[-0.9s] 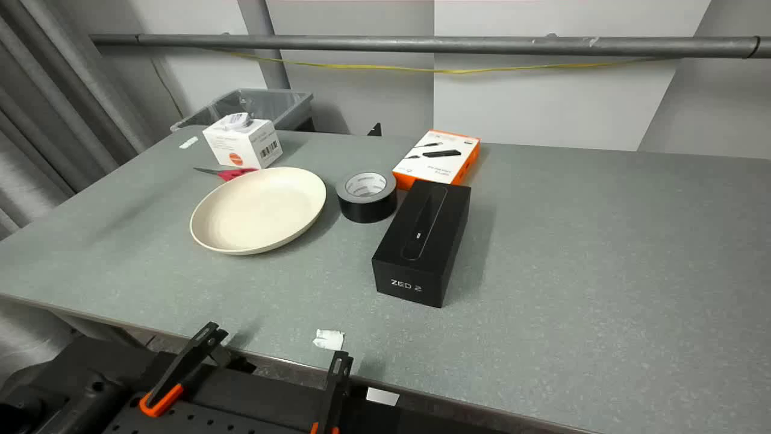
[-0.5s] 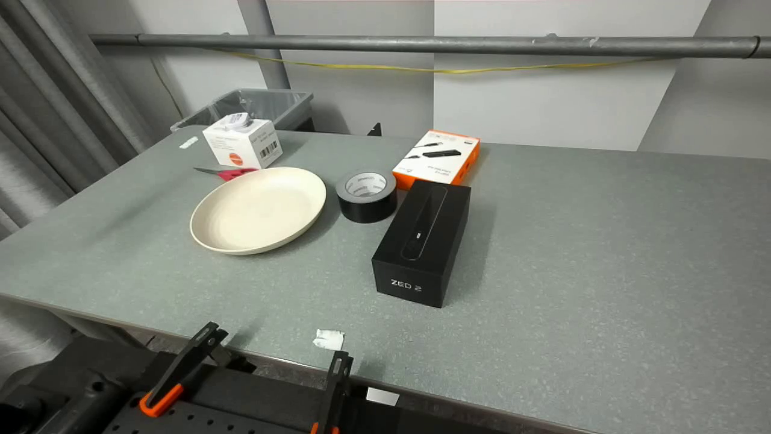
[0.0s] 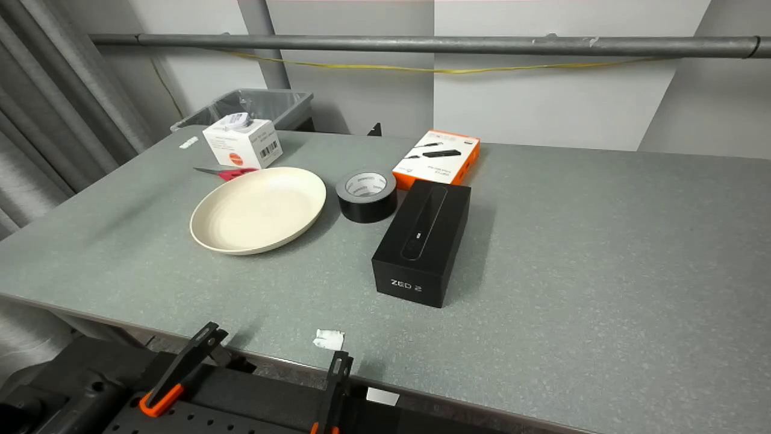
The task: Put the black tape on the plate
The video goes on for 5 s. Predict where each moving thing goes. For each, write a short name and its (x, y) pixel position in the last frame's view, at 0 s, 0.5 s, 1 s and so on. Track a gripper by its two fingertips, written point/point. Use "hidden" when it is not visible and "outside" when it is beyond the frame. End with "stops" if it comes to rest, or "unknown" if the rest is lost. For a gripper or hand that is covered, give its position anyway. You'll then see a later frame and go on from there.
black tape roll: (366, 195) (366, 195) (366, 195) (366, 195) (366, 195) (366, 195) (366, 195) (369, 193) (372, 187) (347, 165) (295, 170)
gripper: outside (341, 74)/(279, 66) (344, 85)/(286, 76) (362, 132)/(322, 120) (365, 146)/(330, 134) (367, 159)/(333, 147) (368, 179)/(339, 167) (365, 189)/(349, 182) (364, 184)/(356, 181) (335, 162)/(326, 160) (270, 160)/(259, 161)

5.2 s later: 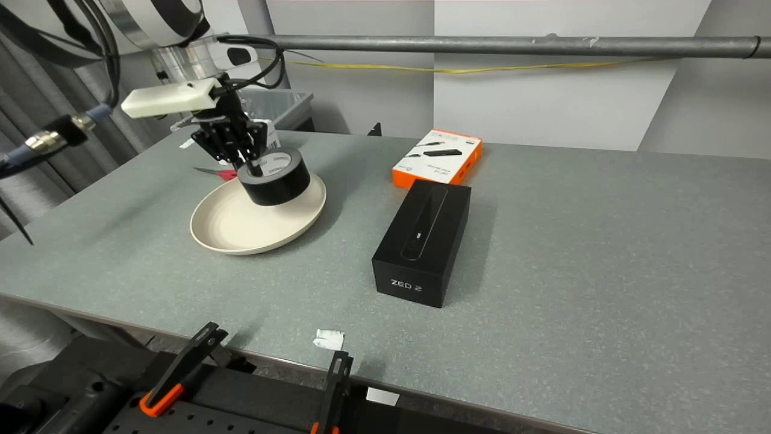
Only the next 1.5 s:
black tape roll: (273, 176) (277, 194) stops
gripper: (258, 175)/(247, 175) (261, 194)/(250, 196) (267, 190)/(237, 195) (272, 183)/(231, 190)

